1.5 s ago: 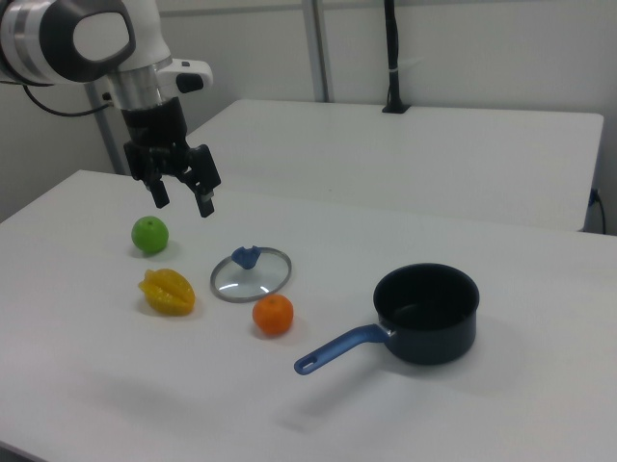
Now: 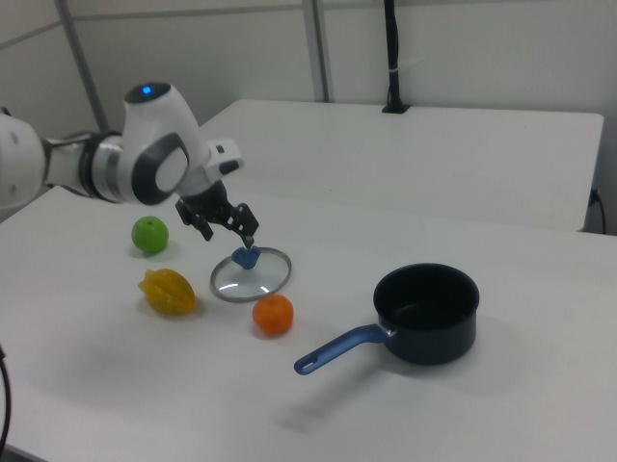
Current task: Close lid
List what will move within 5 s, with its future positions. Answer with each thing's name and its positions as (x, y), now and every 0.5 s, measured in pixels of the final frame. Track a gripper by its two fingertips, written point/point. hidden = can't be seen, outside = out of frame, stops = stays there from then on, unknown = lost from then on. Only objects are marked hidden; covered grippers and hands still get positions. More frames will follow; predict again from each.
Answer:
glass lid with blue knob: (251, 273) (251, 273) (250, 273) (264, 265) (295, 247) (331, 237) (384, 262) (427, 283) (429, 285) stops
gripper: (251, 244)/(214, 238) (266, 257)/(231, 251) (263, 261)/(229, 254) (259, 261)/(235, 256) (271, 243)/(247, 236) (347, 223)/(322, 214) (418, 255)/(390, 242) (443, 273)/(416, 258) (439, 281)/(412, 265) stops

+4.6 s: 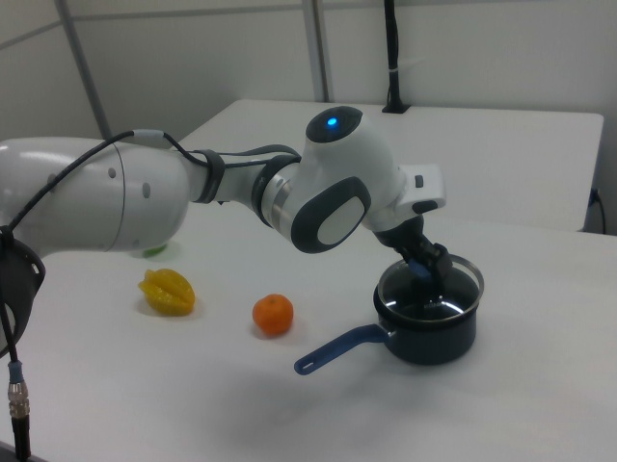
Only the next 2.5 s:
gripper: (445, 277)/(417, 262) (442, 280)/(415, 264) (437, 285)/(410, 269) (442, 284)/(403, 261) (376, 222)/(340, 205) (244, 195)/(206, 188)

